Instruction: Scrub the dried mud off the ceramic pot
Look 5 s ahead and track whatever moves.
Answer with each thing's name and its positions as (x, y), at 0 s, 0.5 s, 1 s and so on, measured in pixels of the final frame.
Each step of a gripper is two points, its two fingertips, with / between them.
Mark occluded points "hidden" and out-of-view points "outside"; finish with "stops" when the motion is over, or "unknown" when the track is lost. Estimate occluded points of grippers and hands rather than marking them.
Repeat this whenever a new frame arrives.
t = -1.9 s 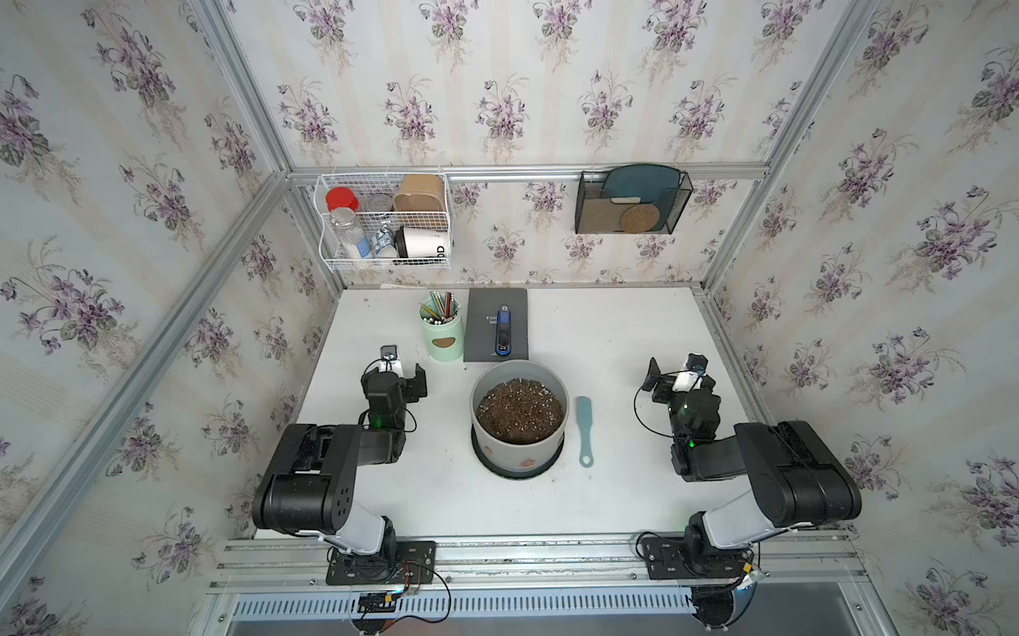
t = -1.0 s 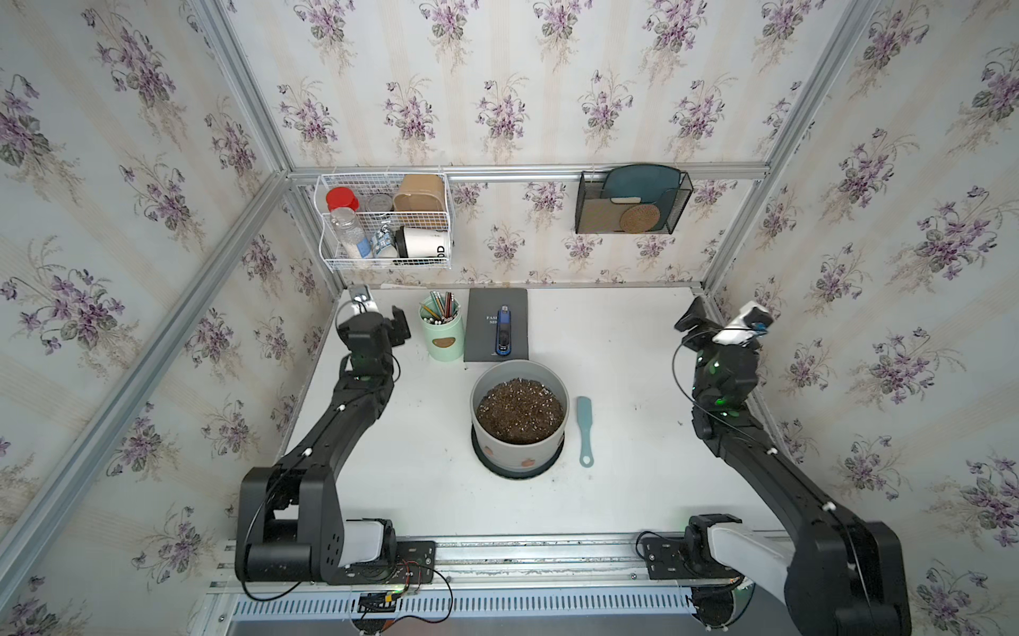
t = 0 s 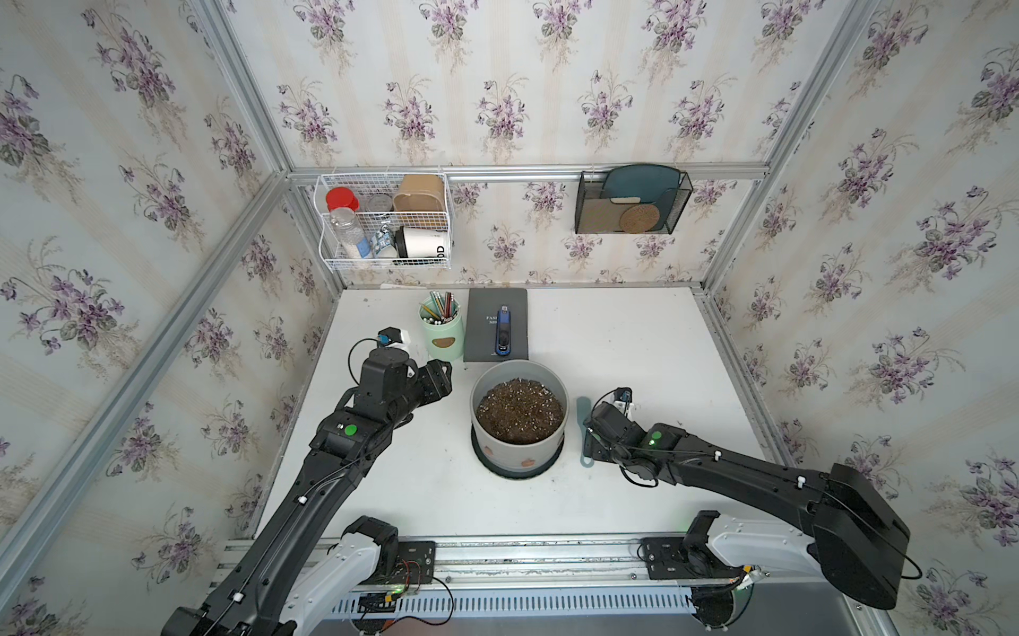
light blue scrub brush: (584, 431) (584, 431) (584, 431) (588, 433) (598, 410) (572, 368) (542, 356) (535, 358) (523, 350) stops
robot's left gripper: (422, 376)/(450, 366) (418, 390)/(447, 377) (418, 389)/(446, 377) (419, 388)/(447, 376) (421, 374)/(454, 360) (491, 335)/(505, 332) (528, 331)/(534, 335) (542, 332)/(544, 332) (524, 316)/(530, 314) (506, 332)/(515, 325) (506, 333)/(514, 326)
robot's right gripper: (589, 437)/(622, 442) (576, 449)/(603, 451) (572, 443)/(597, 445) (584, 439)/(593, 439) (601, 438)/(606, 439) (571, 358)/(575, 358) (540, 366)/(541, 365) (534, 370)/(534, 369) (528, 357)/(535, 355) (518, 369)/(538, 363) (518, 369)/(524, 367)

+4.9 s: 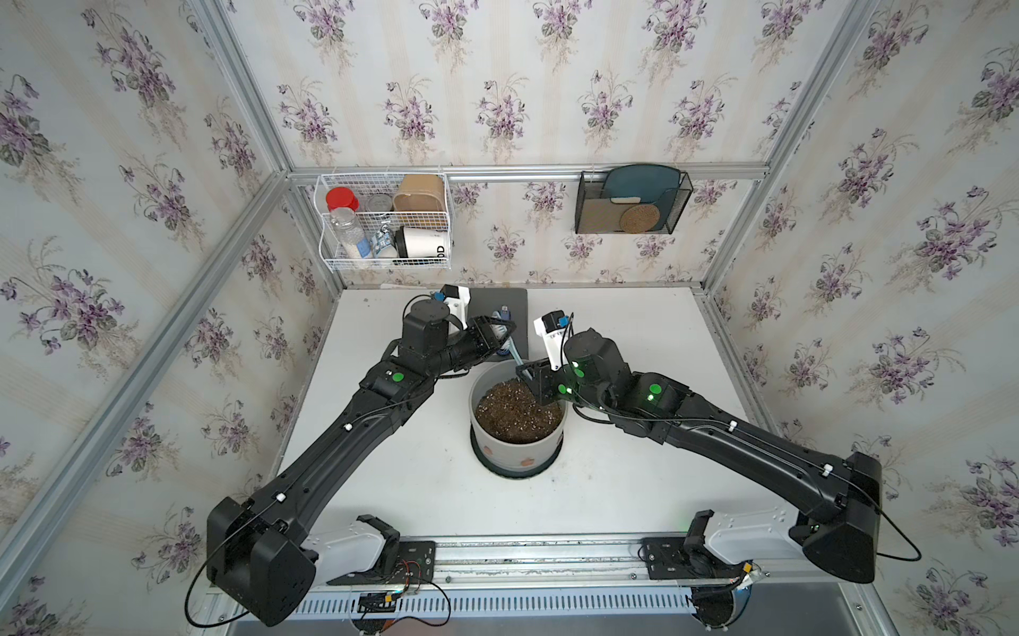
light blue scrub brush: (513, 350) (545, 344) (596, 377) (609, 425) (596, 444) (586, 428) (580, 431) (582, 422) (595, 418) (586, 425) hidden
robot's left gripper: (506, 332)/(515, 325) (502, 340)/(516, 327) (464, 368)/(490, 363) (474, 375)/(495, 375) (483, 379)/(487, 380) stops
robot's right gripper: (518, 369)/(524, 367) (527, 368)/(529, 367) (614, 379)/(616, 379) (616, 448)/(617, 448) (599, 458)/(600, 458) (588, 441)/(589, 441) (581, 443)/(582, 443) (582, 436)/(583, 436) (606, 424)/(607, 424) (584, 440)/(585, 440) (594, 426)/(596, 426)

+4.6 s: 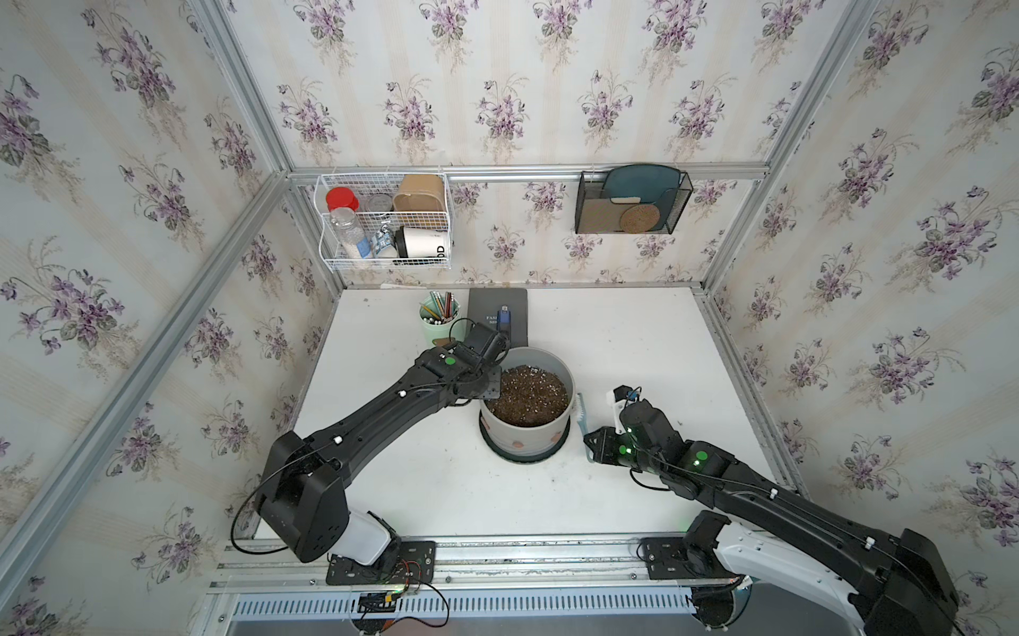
light blue scrub brush: (583, 426) hidden hidden hidden (609, 422) (605, 430) (597, 431) (589, 432) (586, 430) (591, 422) (596, 415)
robot's left gripper: (481, 384)/(490, 385) (481, 385)/(490, 385) (479, 388)/(490, 388) (476, 383)/(493, 383) (481, 365)/(497, 365) (477, 381)/(491, 380) (475, 364)/(495, 363) (480, 369)/(487, 369) (483, 375)/(489, 374) stops
robot's right gripper: (585, 439)/(586, 439) (601, 424)/(602, 424) (632, 443)/(633, 443) (631, 415)/(633, 415) (609, 438)/(611, 438) (604, 446)/(605, 447) (596, 450)/(597, 450) (593, 449)/(594, 449) (581, 443)/(583, 443) (577, 437)/(578, 438) (591, 428)/(593, 428)

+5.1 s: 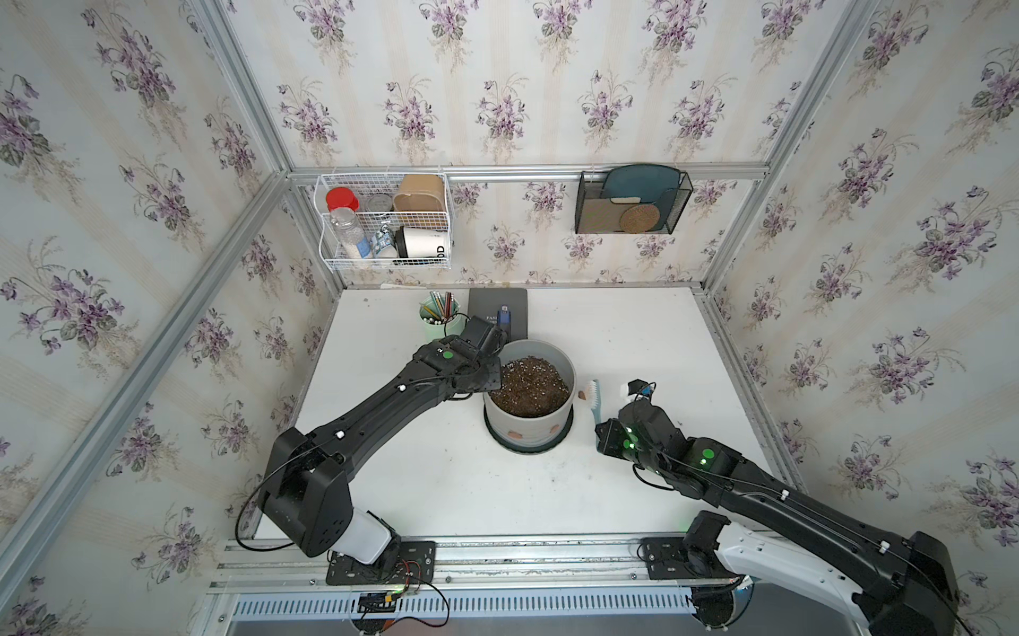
light blue scrub brush: (597, 413) (600, 418) (602, 423) (605, 428) (597, 434) (590, 434) (582, 428) (572, 421) (574, 419) (591, 413) (615, 417)
reddish round mud flake: (581, 394) (582, 404) (583, 413) (584, 423) (584, 423) (584, 423) hidden hidden hidden (584, 423) (584, 423)
robot's right gripper: (597, 428)/(599, 428) (613, 436)/(614, 436) (606, 443)/(607, 443) (606, 443)/(607, 443) (599, 447)/(601, 447) (592, 447)/(593, 448) (584, 440)/(586, 440) (571, 438)/(572, 438) (570, 433)/(571, 433) (594, 427)/(595, 427) (625, 441)/(626, 441)

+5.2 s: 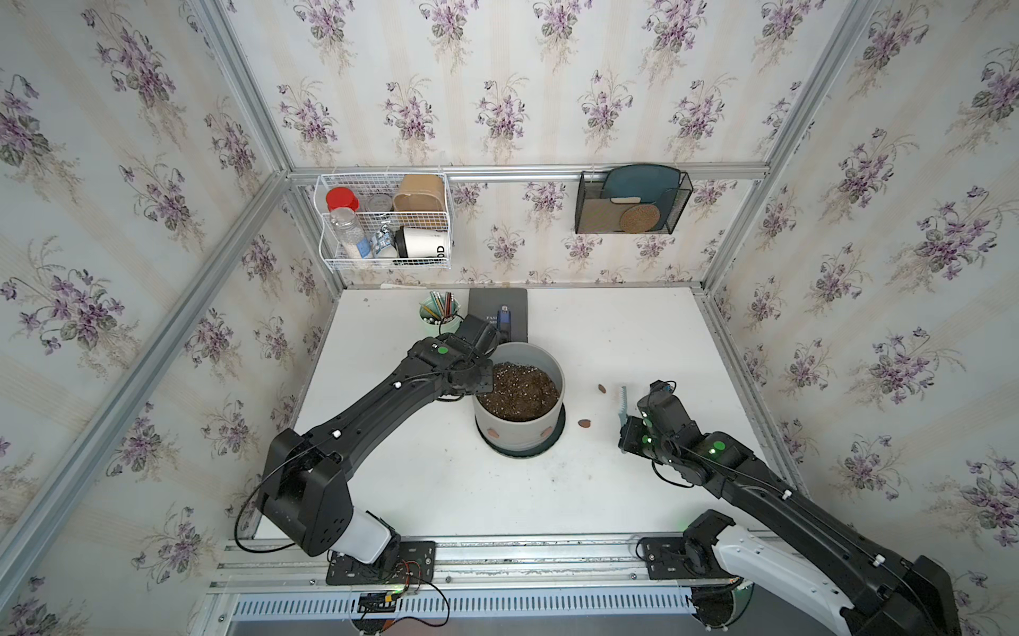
light blue scrub brush: (624, 418) (608, 423) (602, 428) (597, 432) (593, 436) (590, 435) (588, 434) (583, 432) (576, 426) (570, 420) (567, 418)
robot's left gripper: (472, 384)/(483, 383) (477, 361)/(496, 361) (475, 368)/(481, 368) (469, 378)/(484, 377) (469, 364)/(482, 363) (469, 375)/(473, 375) (471, 376)/(488, 374) (473, 367)/(482, 366) (467, 374)/(472, 374) stops
robot's right gripper: (623, 431)/(624, 431) (607, 437)/(608, 438) (604, 439)/(605, 439) (601, 446)/(602, 446) (595, 450)/(596, 450) (588, 444)/(589, 444) (586, 446)/(588, 446) (587, 448)/(588, 448) (584, 446)/(585, 447) (575, 433)/(576, 433) (564, 426)/(566, 426)

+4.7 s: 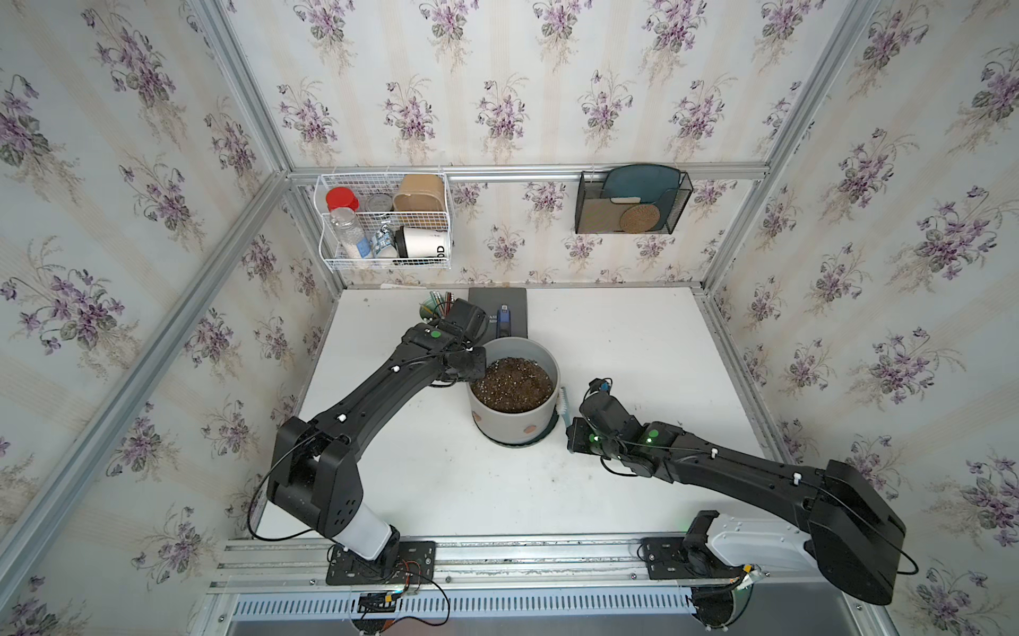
robot's right gripper: (568, 431)/(570, 431) (567, 426)/(568, 426) (588, 422)/(589, 423) (567, 431)/(568, 431) (572, 429)/(573, 429) (585, 427)/(586, 427) (566, 429)/(568, 429) (576, 427)/(577, 427) (584, 430)/(585, 430) (567, 428)/(568, 428) (578, 428)/(579, 428)

